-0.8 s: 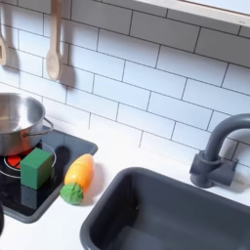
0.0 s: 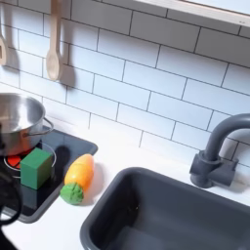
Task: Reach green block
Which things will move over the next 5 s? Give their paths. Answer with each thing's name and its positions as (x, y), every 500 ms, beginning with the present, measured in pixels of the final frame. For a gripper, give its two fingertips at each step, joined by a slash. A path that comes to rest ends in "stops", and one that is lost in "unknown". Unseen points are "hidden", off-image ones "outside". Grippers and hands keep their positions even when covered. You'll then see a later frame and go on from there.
black robot gripper: outside outside (5, 211)/(0, 194) (20, 181)/(0, 166) (34, 161)/(1, 147) (46, 157)/(3, 144) (51, 161)/(8, 150) (52, 169)/(8, 157) (52, 176)/(10, 163) (53, 182)/(12, 169) (54, 189)/(14, 176)

